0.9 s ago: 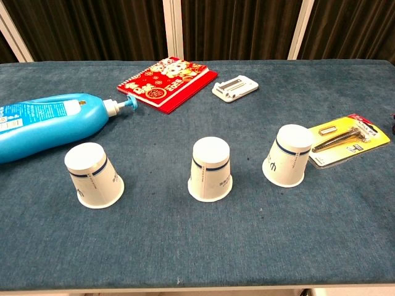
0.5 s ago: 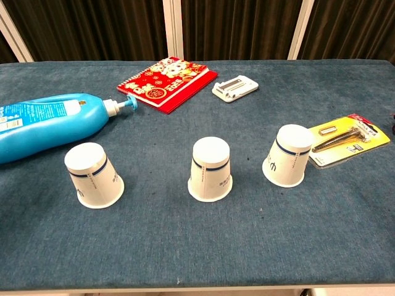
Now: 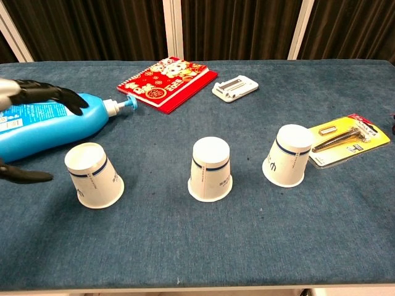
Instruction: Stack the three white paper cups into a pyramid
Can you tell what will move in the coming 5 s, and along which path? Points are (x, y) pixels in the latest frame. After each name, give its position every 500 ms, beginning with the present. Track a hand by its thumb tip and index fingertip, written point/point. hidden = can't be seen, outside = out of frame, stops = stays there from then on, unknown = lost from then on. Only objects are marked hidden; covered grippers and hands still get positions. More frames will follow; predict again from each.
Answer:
white paper cup with blue stripe: (95, 176) (95, 176) (101, 171) (149, 163) (161, 168) stops
white paper cup with blue stripe: (288, 156) (288, 156) (288, 156) (288, 156) (288, 156) (288, 156) (288, 156) (290, 149) (248, 98) (193, 110) (177, 126)
left robot hand: (52, 178)/(81, 114) (93, 181)/(101, 144) (101, 170)/(91, 142) (152, 163)/(139, 134) (168, 171)/(154, 141) (161, 168)/(160, 119) (75, 128)/(72, 81) (39, 120)/(36, 72) outside outside outside
right robot hand: outside outside outside outside outside outside (315, 159)/(276, 115) (306, 150)/(281, 122) (266, 96)/(238, 60) (206, 108)/(174, 80) (190, 120)/(157, 91)

